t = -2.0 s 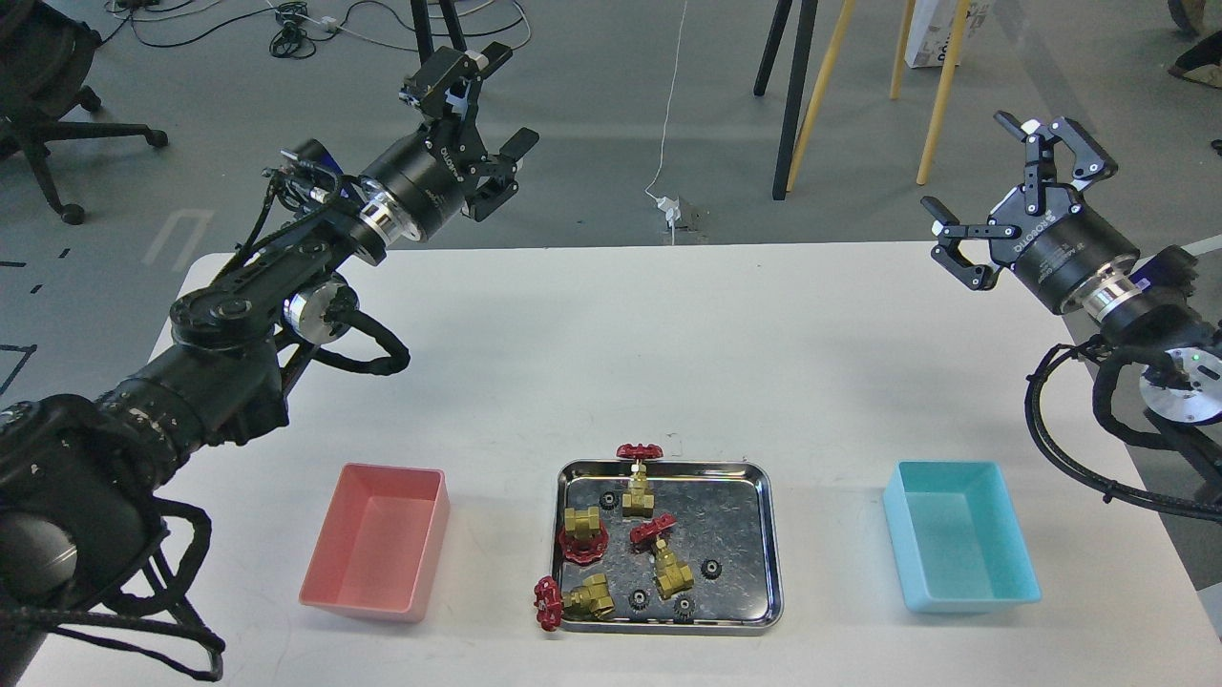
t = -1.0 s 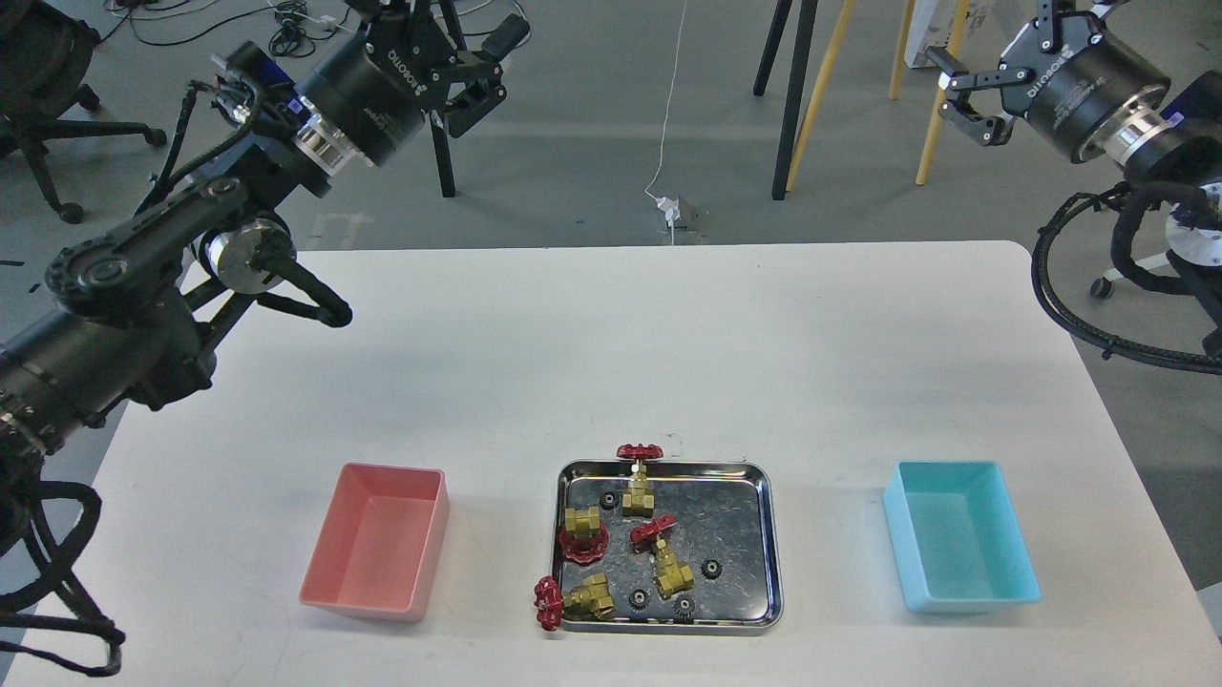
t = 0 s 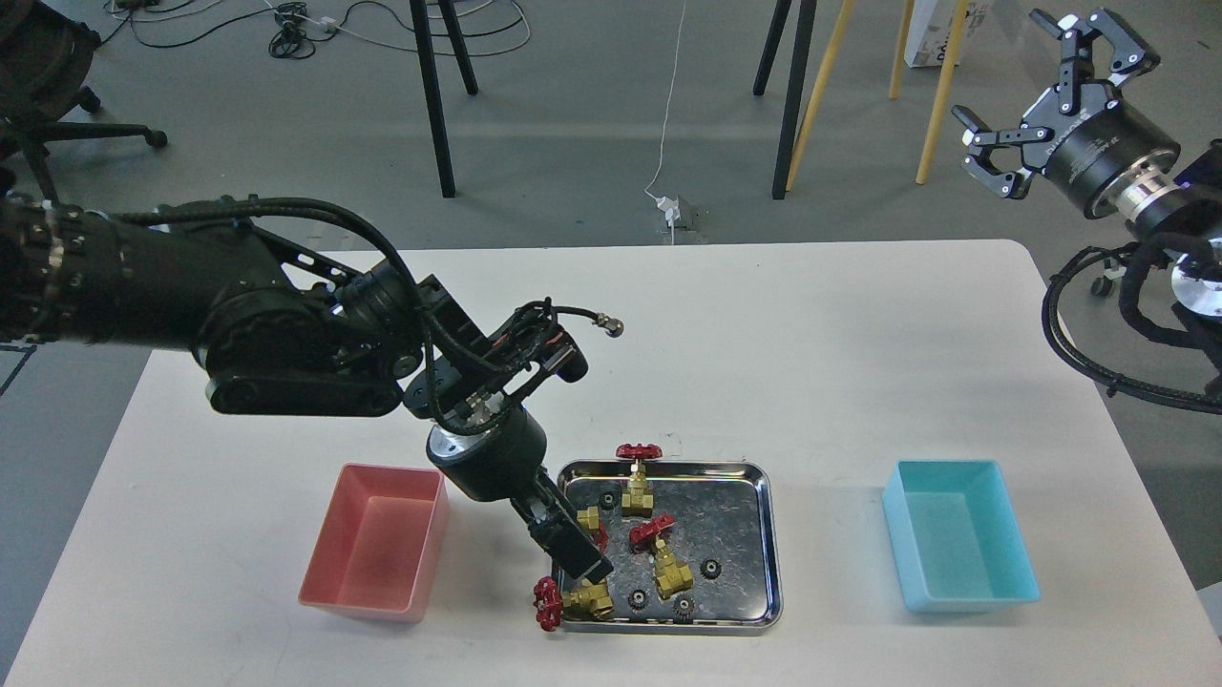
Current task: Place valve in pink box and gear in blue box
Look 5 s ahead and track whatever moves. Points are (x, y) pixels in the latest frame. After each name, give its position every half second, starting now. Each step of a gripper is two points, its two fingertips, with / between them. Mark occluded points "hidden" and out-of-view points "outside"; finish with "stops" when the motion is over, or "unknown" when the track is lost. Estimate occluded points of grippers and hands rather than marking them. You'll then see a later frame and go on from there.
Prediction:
brass valve with red handwheel: (582, 534) (582, 534) (582, 534) (582, 534) (582, 534) (588, 538) (594, 534) (557, 492) (471, 484) (411, 498) (405, 509)
robot's left gripper: (588, 580)/(547, 521) (581, 547)/(540, 496) (583, 551)/(542, 506) (582, 545)/(548, 508) (591, 552)/(560, 518) (595, 547)/(579, 528) (602, 522)/(594, 514) (570, 476)/(563, 470) (458, 431)/(451, 425) (400, 476)/(393, 470) (410, 503)/(392, 488)
robot's right gripper: (1031, 17)/(958, 104) (1043, 2)/(964, 88) outside/(958, 81) (1032, 10)/(954, 95) (1033, 21)/(956, 105) (1039, 26)/(962, 109) (1038, 29)/(961, 112) outside/(939, 45) outside outside/(859, 20) outside/(865, 37)

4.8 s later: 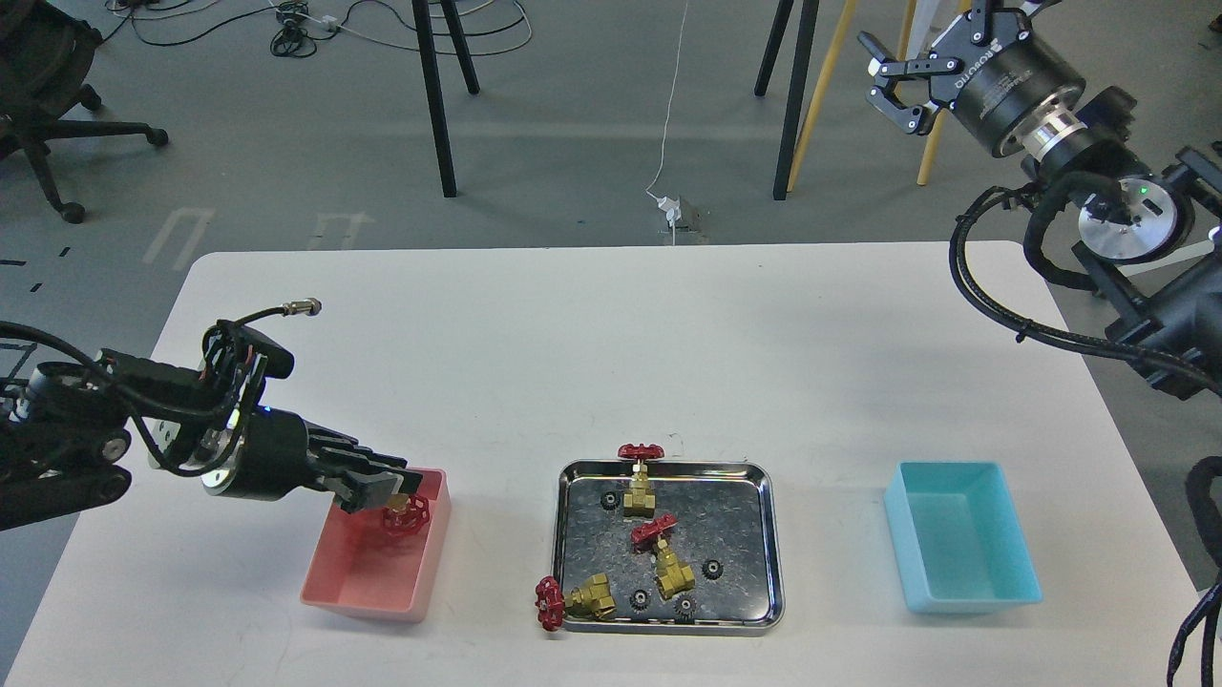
robot's left gripper: (406, 494)/(397, 486) (412, 512)/(384, 489) (456, 276)/(428, 281) (603, 20)/(615, 89) (616, 93)/(629, 156) (616, 109)/(629, 171) (613, 121)/(626, 182) (609, 128)/(622, 189) (625, 143)/(637, 203) (619, 146)/(630, 206) (629, 151)/(640, 210)
robot's right gripper: outside/(864, 31) outside/(852, 60) (681, 175)/(736, 213) (724, 482)/(751, 404) (737, 561)/(740, 503) (730, 572)/(735, 520) (723, 590)/(733, 538) (726, 583)/(735, 541) (711, 585)/(723, 545) (717, 578)/(724, 556) (718, 559)/(718, 556)

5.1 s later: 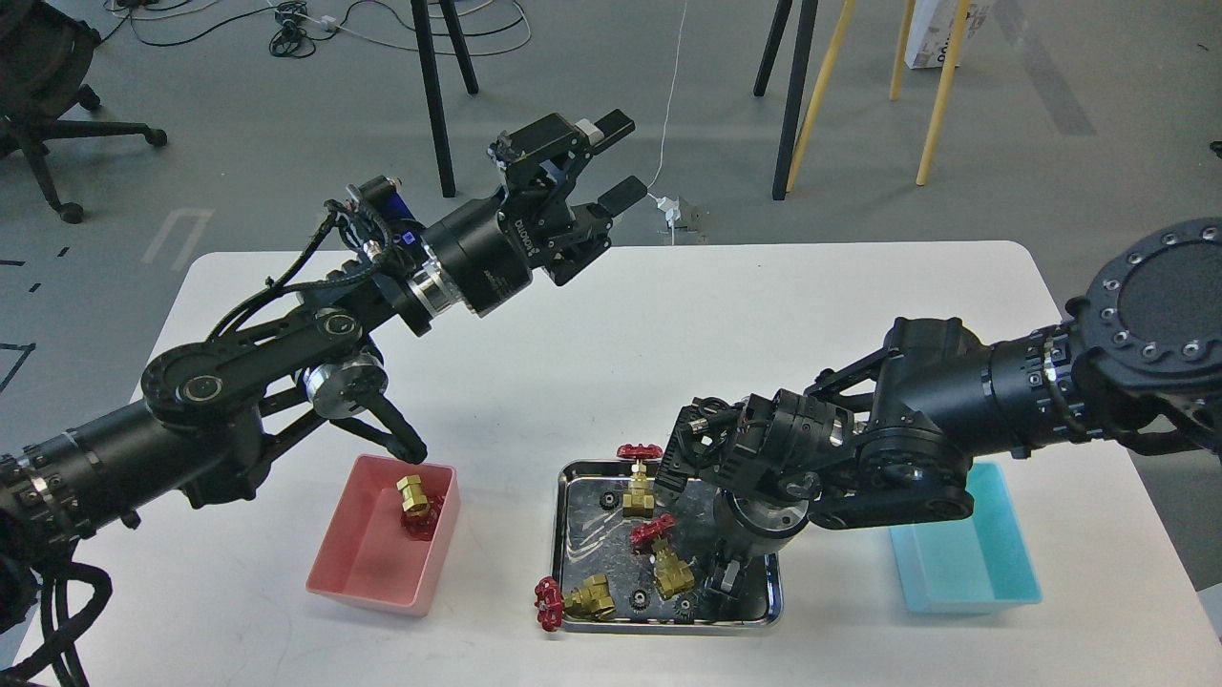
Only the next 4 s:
small black gear: (710, 569) (710, 569) (710, 569) (710, 569) (712, 559) (759, 532) (923, 498) (919, 507) (928, 536)
robot's left gripper: (630, 151)/(640, 211) (627, 157)/(638, 216) (625, 161)/(635, 220) (626, 162)/(636, 221) (633, 167)/(643, 225) (648, 173)/(656, 231) (653, 182)/(661, 239) (651, 185)/(659, 242) (563, 83)/(578, 149)
robot's right gripper: (716, 557)/(717, 554) (712, 569)/(721, 543) (713, 568)/(723, 542) (714, 561)/(720, 546) (706, 537)/(706, 537) (760, 509)/(760, 509) (947, 504)/(948, 503) (916, 512)/(968, 456) (825, 203)/(883, 234)

